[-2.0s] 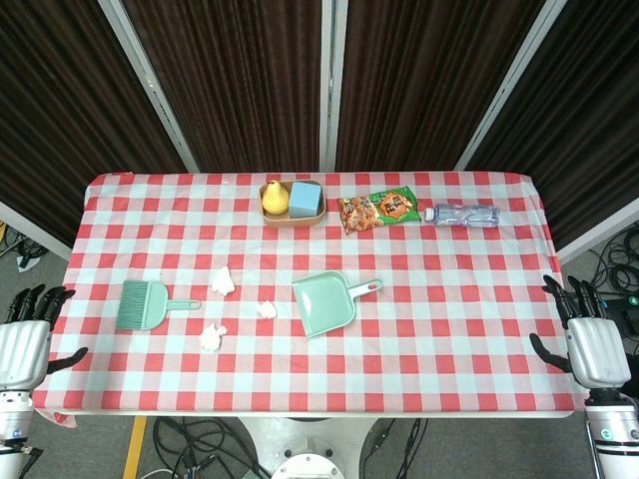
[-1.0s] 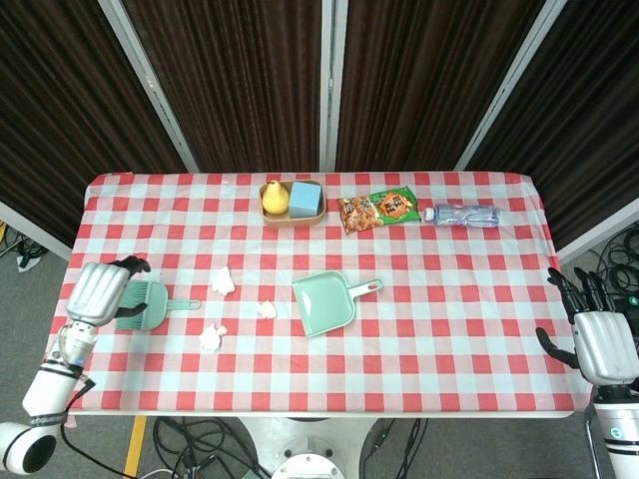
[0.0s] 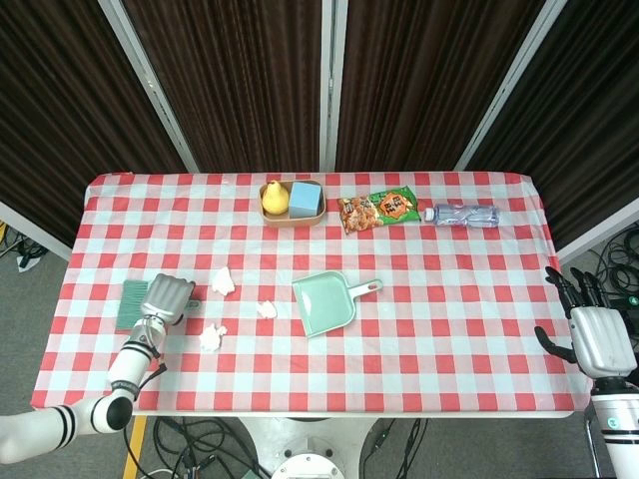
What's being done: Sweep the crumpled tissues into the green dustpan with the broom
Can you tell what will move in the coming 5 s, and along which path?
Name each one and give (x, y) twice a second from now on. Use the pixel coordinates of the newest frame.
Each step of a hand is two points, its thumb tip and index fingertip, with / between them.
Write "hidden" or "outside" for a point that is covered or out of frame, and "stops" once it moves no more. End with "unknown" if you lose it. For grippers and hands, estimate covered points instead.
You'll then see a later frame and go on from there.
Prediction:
green hand broom: (150, 304) (150, 304) (150, 304) (151, 300) (156, 296) (151, 299) (151, 301) (151, 302) (153, 304) (176, 287) (208, 281)
left robot hand: (183, 314)/(193, 291) (182, 314)/(191, 293) (181, 313)/(188, 296) (179, 306)/(187, 290) (181, 296)/(182, 280) (175, 298)/(175, 282) (173, 300)/(173, 284) (172, 300)/(173, 284) (173, 300)/(173, 284) (194, 283)/(193, 268) (225, 278)/(226, 262)
right robot hand: (536, 327)/(546, 267) (539, 328)/(550, 268) (538, 328)/(549, 268) (533, 329)/(542, 269) (453, 311)/(437, 277) (393, 298)/(375, 271) (369, 297)/(354, 271) (359, 297)/(348, 272) (358, 296)/(346, 270) (358, 292)/(347, 268) (353, 295)/(342, 270)

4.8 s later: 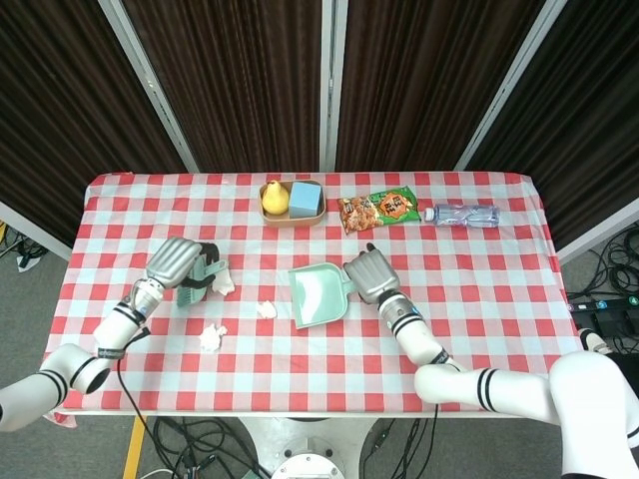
green hand broom: (197, 279) (226, 284) (255, 292) (267, 294) (231, 299) (185, 311) (214, 317) (247, 305) (277, 295) (295, 293) (263, 292)
green dustpan: (323, 294) (315, 298) (305, 298) (297, 300) (296, 301) (299, 302) (296, 307) (294, 310) (293, 306) (292, 307) (300, 303)
crumpled white tissue: (223, 281) hidden (290, 290) (287, 295) (287, 298) (290, 299) (287, 304) (285, 307) (296, 304) (303, 303) (308, 296)
small crumpled white tissue: (267, 310) (267, 310) (270, 313) (278, 316) (284, 317) (287, 318) (284, 323) (282, 326) (295, 320) (305, 319) (310, 313)
crumpled white tissue: (212, 337) (212, 337) (212, 337) (212, 337) (210, 337) (210, 337) (225, 333) (256, 316) (284, 308) (294, 310) (289, 305)
left robot hand: (214, 276)/(215, 260) (243, 280)/(243, 264) (270, 285)/(270, 270) (278, 284)/(276, 269) (241, 288)/(237, 274) (196, 302)/(187, 289) (223, 307)/(215, 295) (256, 294)/(248, 281) (283, 287)/(276, 274) (302, 284)/(296, 272) (271, 281)/(265, 267)
right robot hand: (357, 293)/(345, 268) (347, 298)/(336, 272) (341, 300)/(330, 275) (333, 301)/(323, 277) (331, 300)/(321, 277) (333, 300)/(323, 277) (331, 304)/(320, 282) (329, 305)/(316, 283) (327, 303)/(316, 281) (326, 305)/(318, 282) (335, 302)/(327, 278)

